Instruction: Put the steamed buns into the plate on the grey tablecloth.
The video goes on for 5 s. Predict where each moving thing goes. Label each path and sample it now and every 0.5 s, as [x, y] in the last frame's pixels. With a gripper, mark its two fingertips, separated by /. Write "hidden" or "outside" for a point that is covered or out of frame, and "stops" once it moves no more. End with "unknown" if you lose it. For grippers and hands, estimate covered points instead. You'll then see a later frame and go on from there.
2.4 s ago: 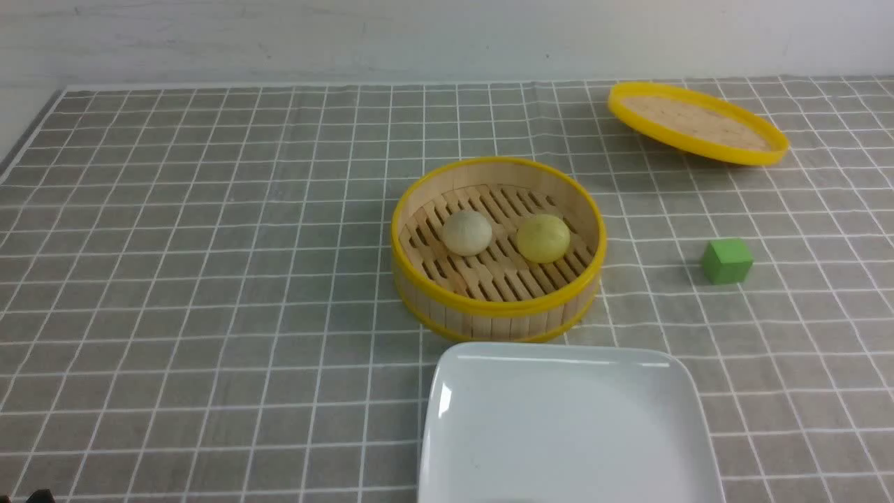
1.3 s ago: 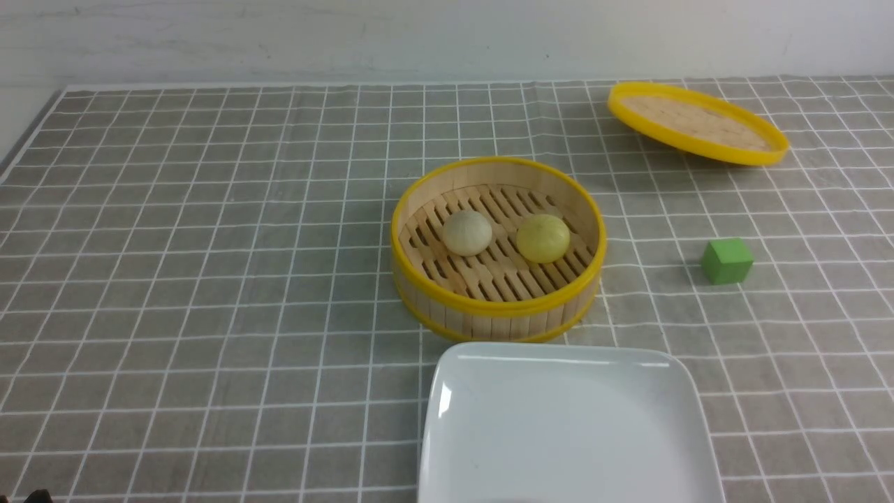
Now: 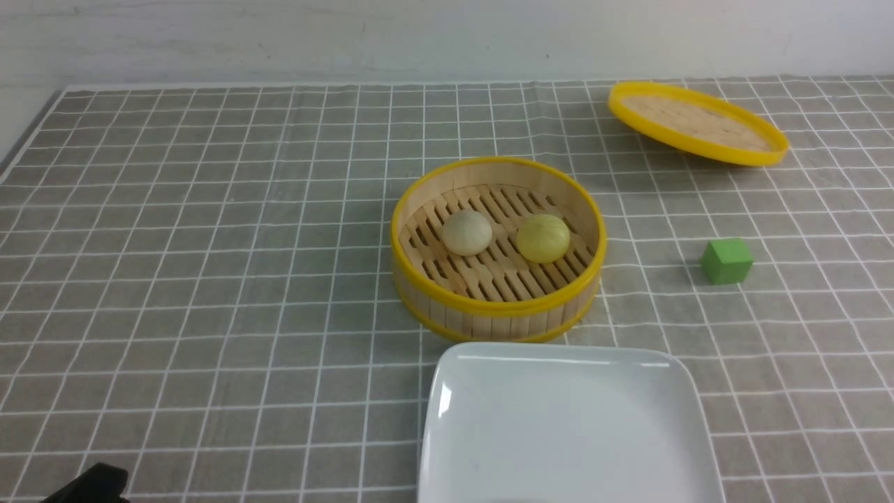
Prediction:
yellow steamed bun: [543, 238] [543, 238] [543, 238] [543, 238] [543, 238] [545, 222] [611, 377] [632, 462] [623, 460] [631, 460] [631, 460]
robot's left gripper: [111, 501]/[110, 476] [11, 400]/[12, 385] [153, 483]/[153, 483] [183, 439]/[184, 438] [179, 430]/[186, 427] [177, 425]/[186, 421] [175, 425]/[187, 421] [170, 396]/[184, 392] [189, 312]/[229, 295] [395, 238]/[437, 233] [451, 225]/[488, 229]
robot's right gripper: outside outside [826, 333]/[827, 334] [572, 246]/[601, 237] [516, 215]/[549, 205] [530, 215]/[533, 214] [587, 273]/[591, 272] [601, 438]/[621, 429] [710, 371]/[714, 369] [871, 441]/[871, 441] [864, 462]/[864, 462]

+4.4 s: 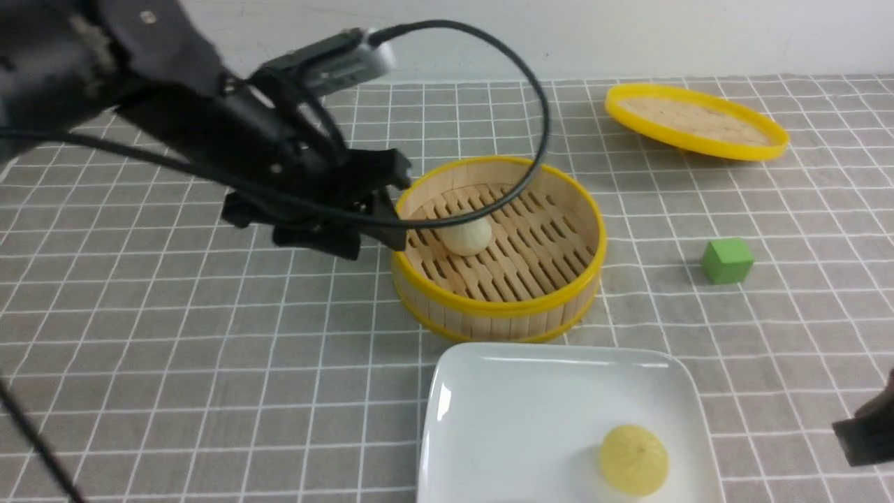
white steamed bun: [467, 232] [461, 226] [456, 220] [459, 254] [475, 346] [491, 438] [497, 457] stops
robot's left gripper: [350, 252]/[392, 243] [460, 216]/[498, 220] [453, 233]/[471, 235] [449, 178]/[451, 179] [499, 437]/[506, 441] [494, 395]/[540, 413] [479, 359]/[536, 380] [481, 341]/[515, 355] [456, 347]/[456, 347] [444, 342]/[444, 343] [382, 243]/[383, 244]
robot's right gripper: [858, 418]/[858, 418] [873, 468]/[873, 468] [838, 441]/[839, 440] outside outside outside outside outside outside outside outside

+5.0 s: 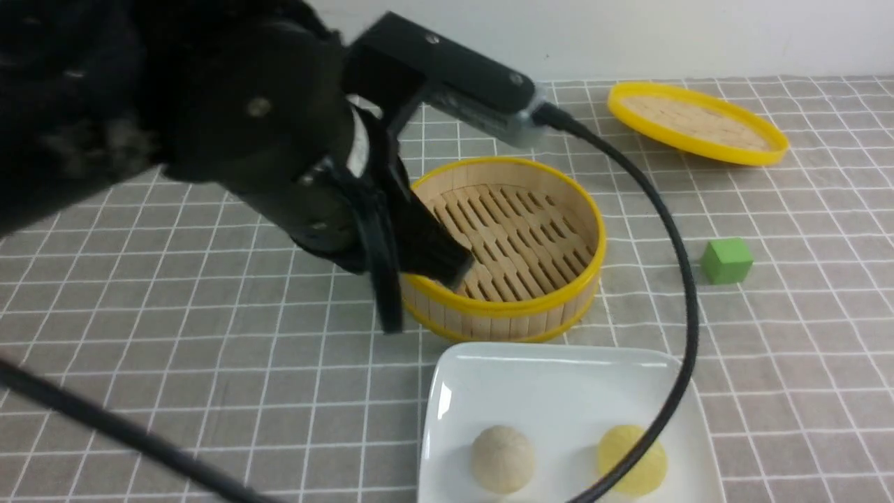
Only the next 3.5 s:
robot's left gripper: [382, 243]/[383, 244] [136, 289]/[139, 290] [255, 371]/[257, 371] [221, 413]/[225, 413] [80, 445]/[88, 446] outside outside outside

